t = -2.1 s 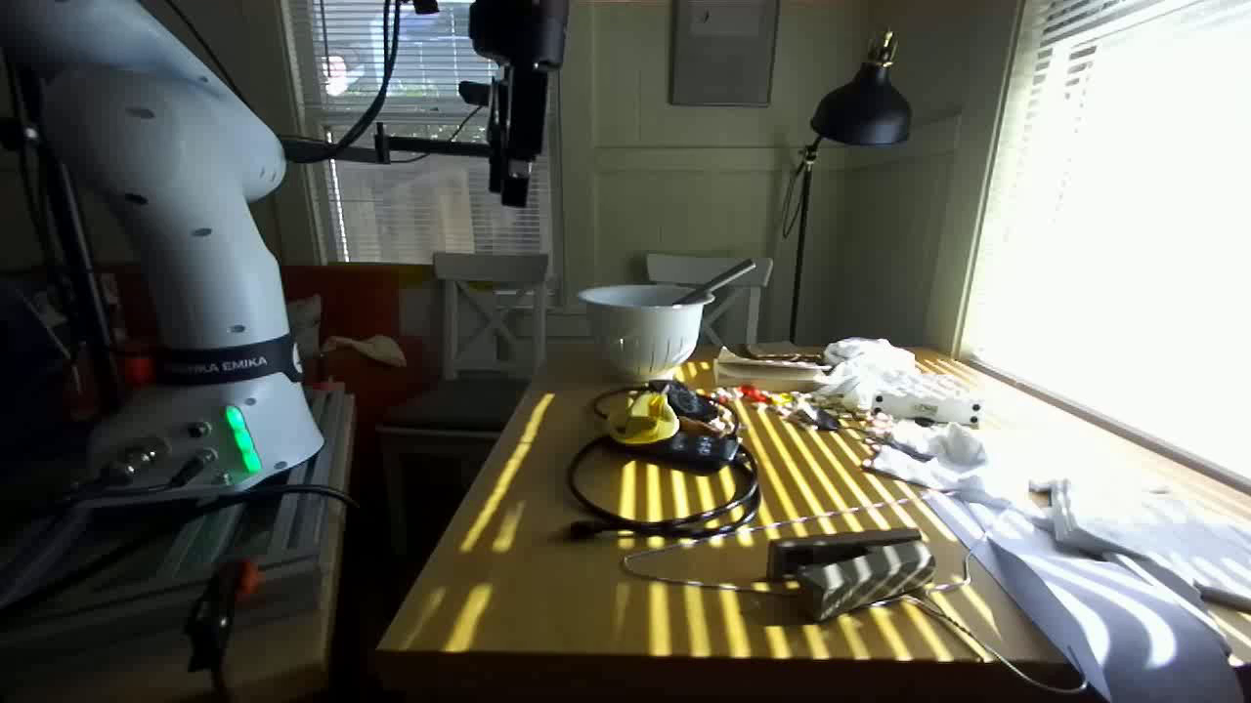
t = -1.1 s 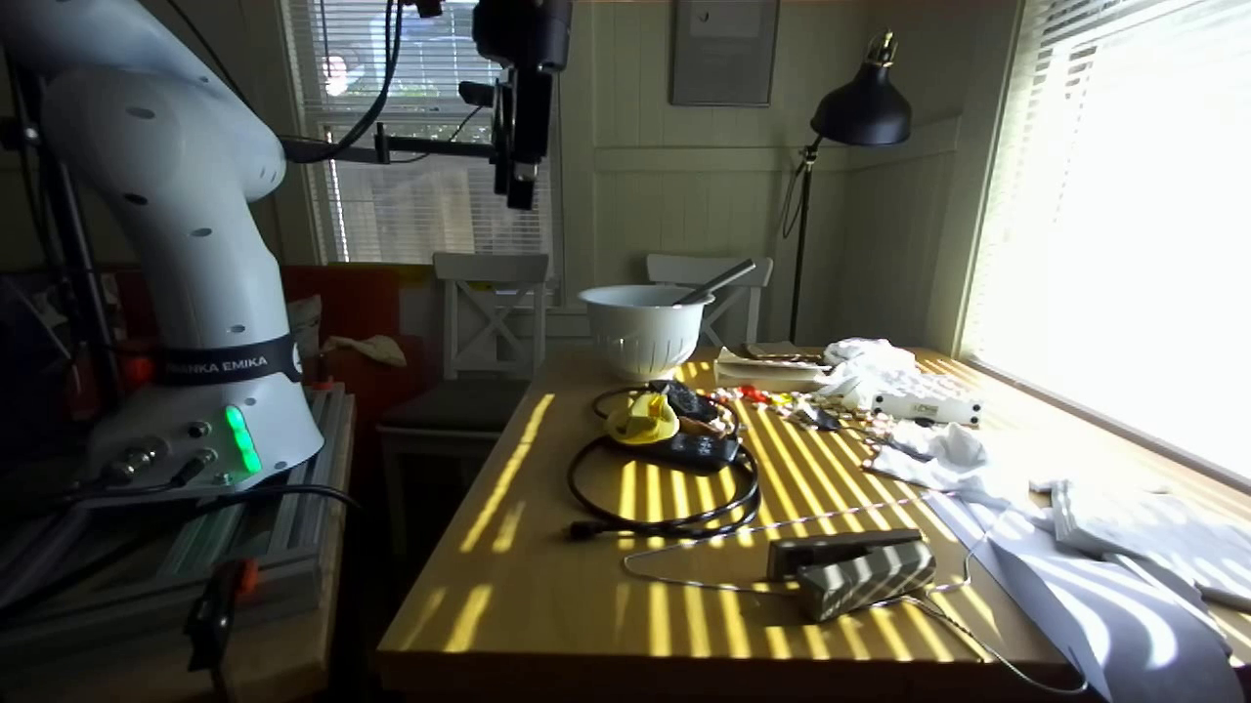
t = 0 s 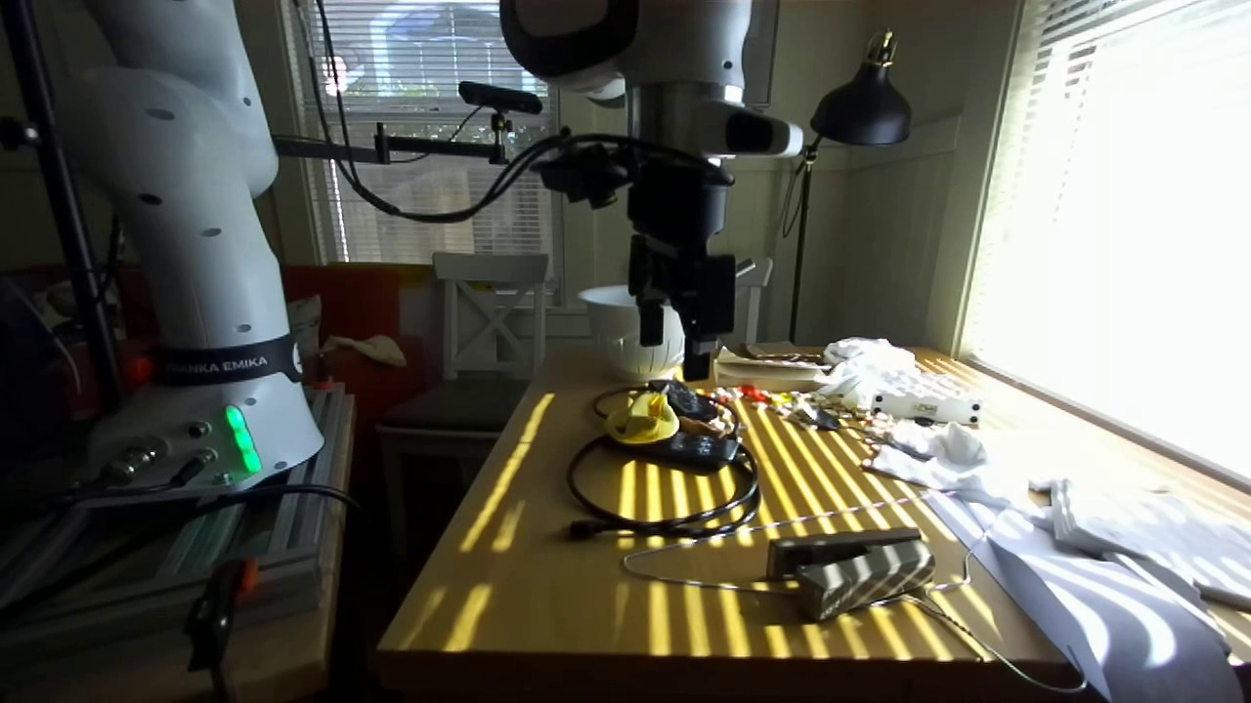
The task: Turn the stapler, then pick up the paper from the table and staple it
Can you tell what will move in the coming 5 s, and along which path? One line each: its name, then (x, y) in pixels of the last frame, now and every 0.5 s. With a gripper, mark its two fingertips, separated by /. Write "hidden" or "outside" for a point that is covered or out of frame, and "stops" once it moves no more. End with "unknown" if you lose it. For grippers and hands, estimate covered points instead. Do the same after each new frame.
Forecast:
gray stapler: (854, 570) (854, 570) (854, 570) (854, 570) (854, 570) (854, 570) (854, 570) (854, 570) (845, 557) (834, 540) (823, 524)
gripper: (694, 378)/(653, 348) (697, 378)/(657, 347) (738, 421)/(695, 386) (786, 487)/(739, 439) (787, 493)/(740, 442) (797, 533)/(753, 474) (822, 554)/(778, 493) (827, 546)/(783, 486) (822, 541)/(778, 483) (814, 520)/(769, 469) (805, 492)/(757, 451)

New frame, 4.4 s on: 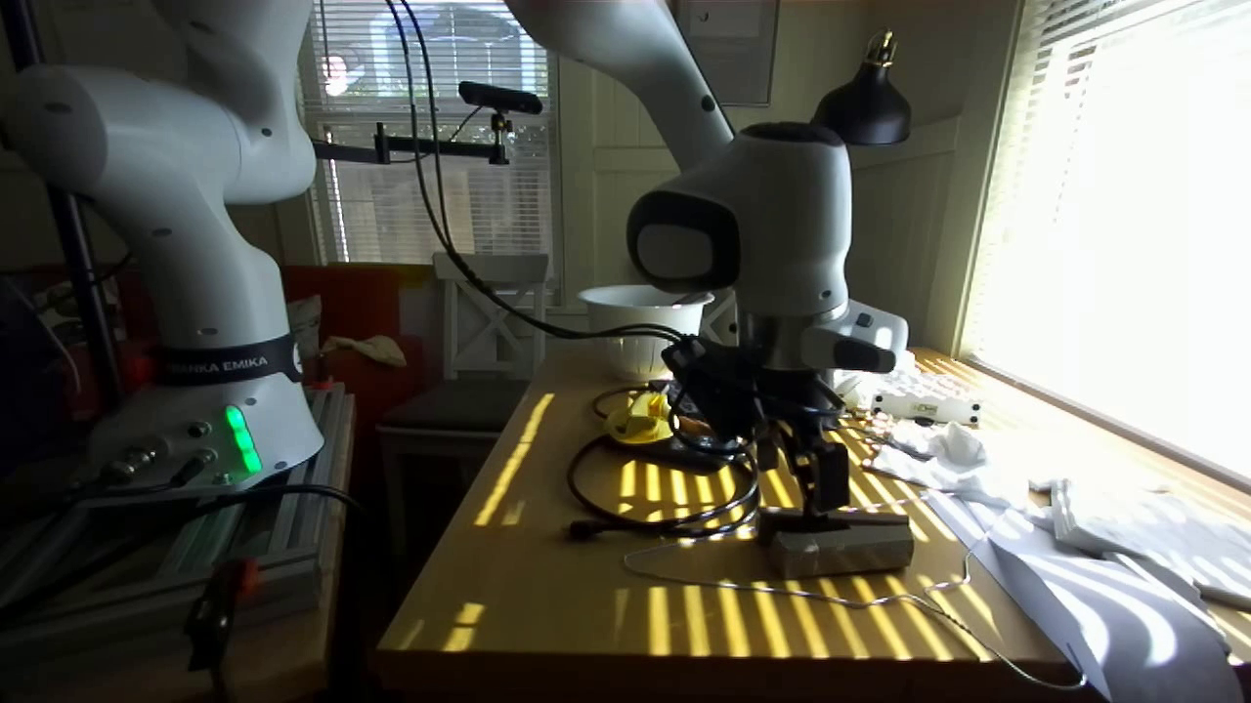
gray stapler: (837, 543) (826, 527) (815, 511) (808, 502) (812, 508) (816, 514) stops
thin metal wire: (842, 574) (838, 563) (834, 552) stops
gripper: (812, 527)/(769, 473) (809, 495)/(762, 453) (796, 489)/(758, 463) (822, 474)/(810, 471) (815, 478)/(814, 477) (806, 478)/(776, 465) (817, 483)/(762, 455) (787, 502)/(741, 468) (777, 510)/(737, 475) (778, 515)/(747, 489) (779, 505)/(772, 499)

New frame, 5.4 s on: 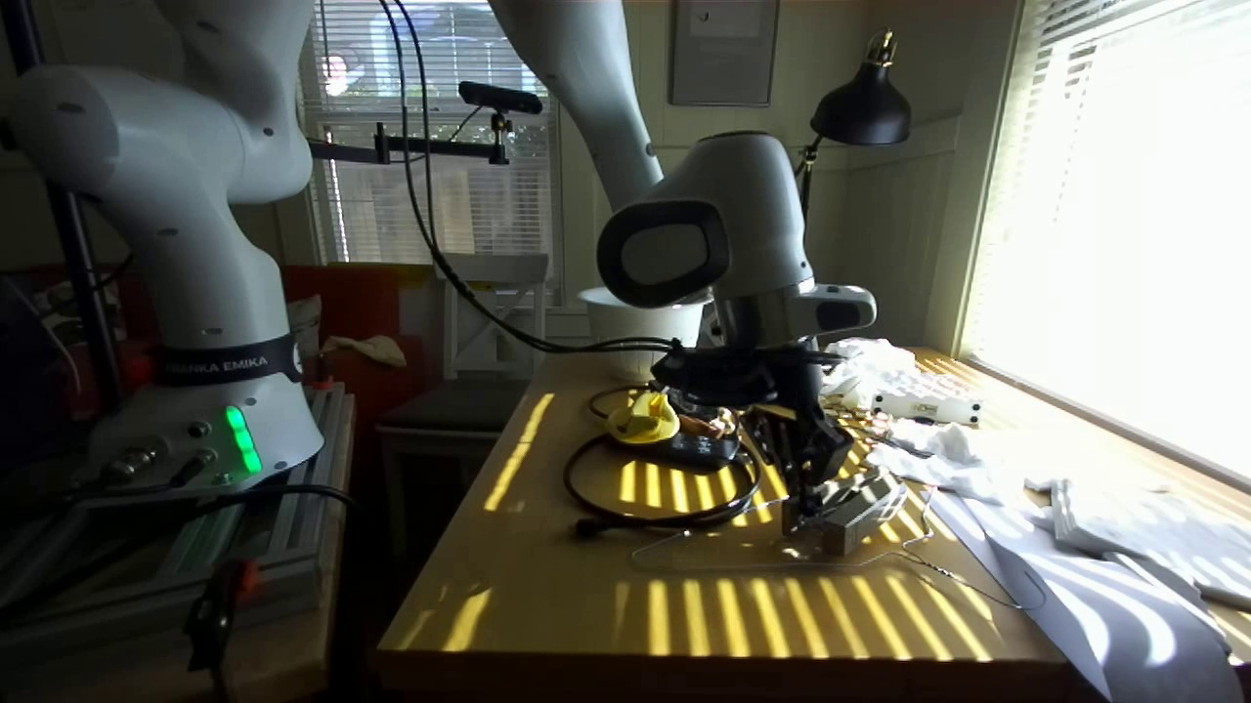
gray stapler: (848, 512) (894, 501) (893, 514) (885, 521) (875, 517) (860, 513) (846, 510) stops
thin metal wire: (831, 545) (831, 545) (831, 545) (831, 545) (831, 545) (815, 541) (797, 538) stops
gripper: (810, 511)/(801, 507) (870, 509)/(859, 510) (863, 526)/(852, 529) (860, 530)/(843, 535) (847, 536)/(793, 535) (794, 532)/(734, 510) (791, 501)/(736, 473) (799, 388)/(745, 364) (786, 386)/(733, 357) (814, 414)/(764, 379) (930, 509)/(889, 454)

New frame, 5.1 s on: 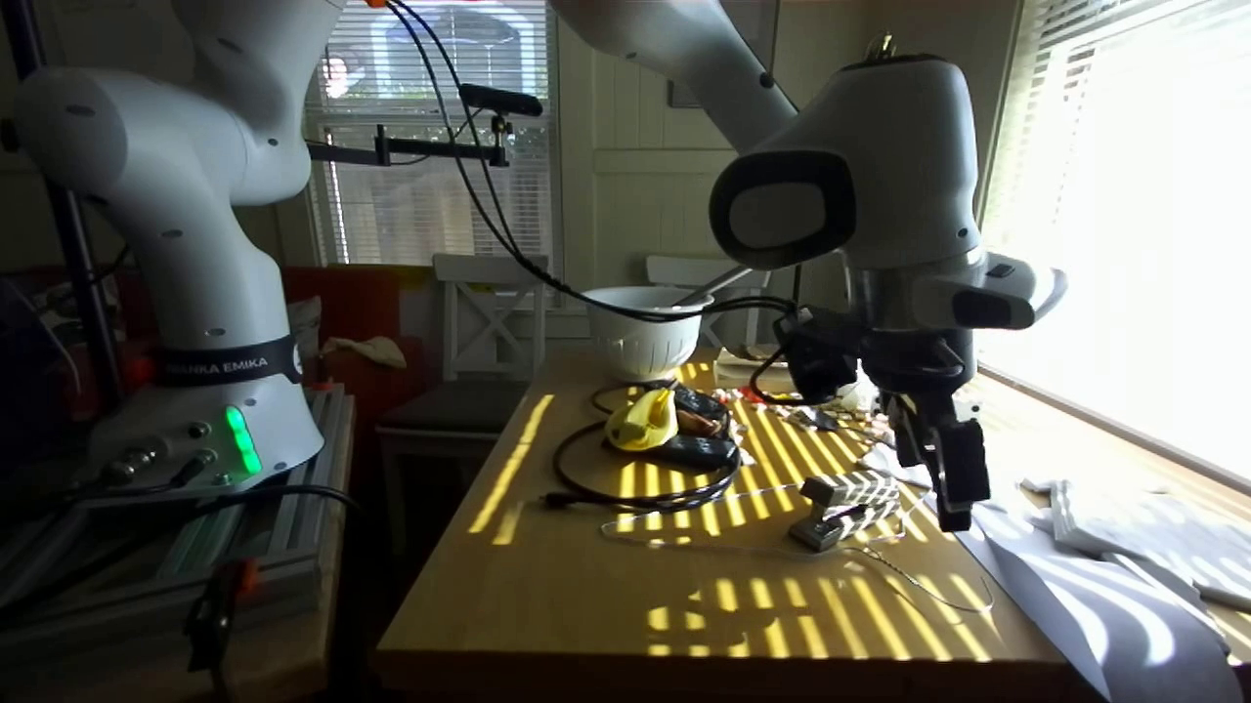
white sheet of paper: (1095, 605) (1095, 605) (1095, 605) (1095, 605) (1095, 605) (1095, 605) (1095, 605) (1095, 605) (1095, 605) (1091, 591) (1101, 523)
gripper: (951, 524)/(910, 466) (1150, 650)/(1113, 554) (1050, 628)/(1038, 538) (1065, 622)/(1058, 517) outside/(1107, 584) outside/(1105, 601) outside/(1073, 599) outside/(1095, 634) outside/(1114, 660) (1153, 667)/(1153, 665) (1204, 504)/(1204, 503)

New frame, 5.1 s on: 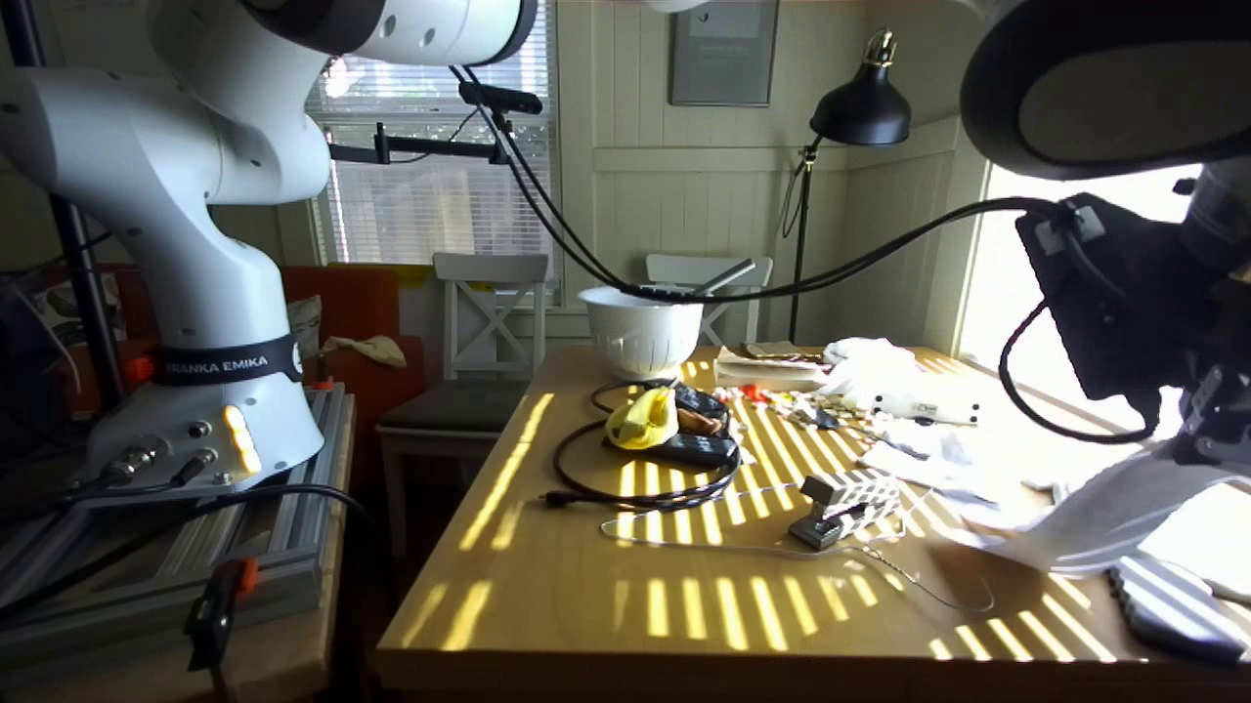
white sheet of paper: (1102, 514) (973, 374) (852, 301) (739, 265) (679, 288) (620, 311) (655, 369) (722, 472) (749, 510) (744, 508) (734, 502)
gripper: (1194, 473)/(1193, 472) (1038, 266)/(1037, 265) (913, 159)/(913, 159) (827, 182)/(827, 181) (716, 294)/(716, 294) (681, 240)/(681, 239) (732, 325)/(732, 324) (792, 518)/(791, 518) (805, 571)/(805, 570) (811, 560)/(810, 560) (789, 551)/(789, 550)

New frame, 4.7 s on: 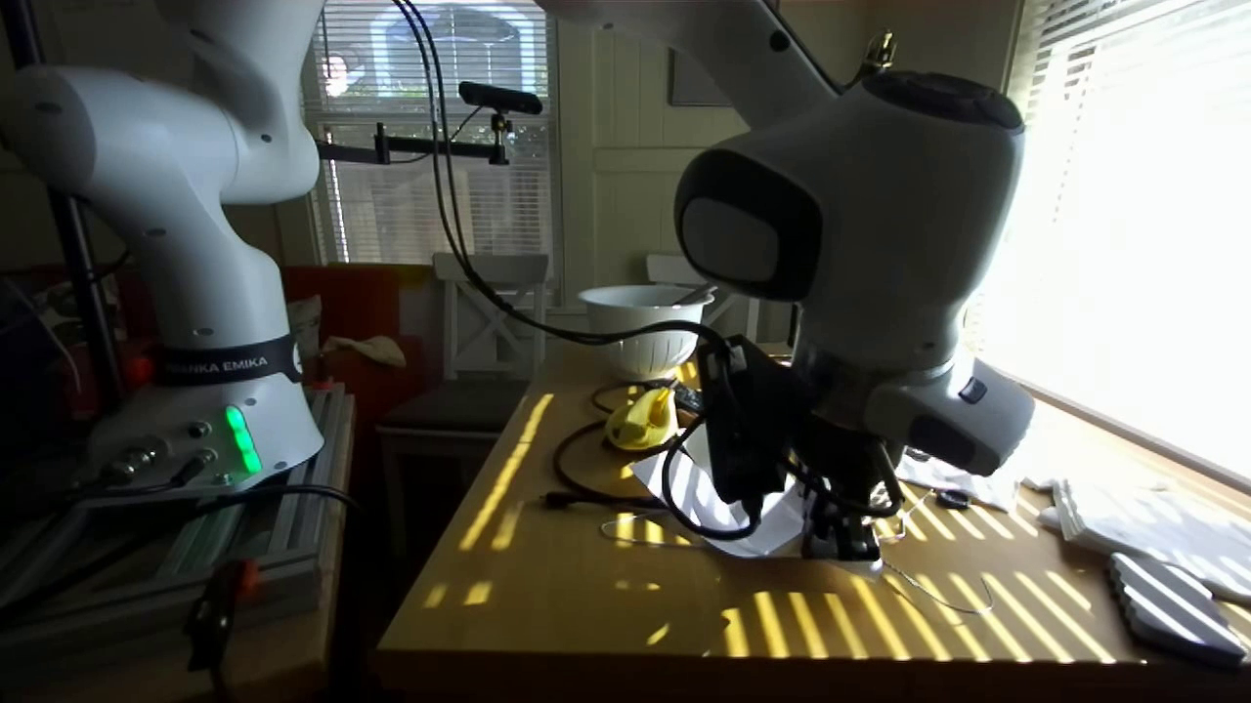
white sheet of paper: (743, 506) (729, 500) (727, 485) (731, 470) (735, 469) (743, 477) (753, 488) (766, 493) (782, 494) (796, 495) (805, 498)
gripper: (810, 557)/(809, 556) (792, 551)/(792, 550) (806, 535)/(806, 534) (786, 491)/(786, 490) (789, 487)/(789, 486) (802, 505)/(802, 504) (815, 532)/(815, 532) (836, 544)/(836, 543) (864, 543)/(864, 542) (890, 547)/(884, 540) (953, 582)/(896, 530)

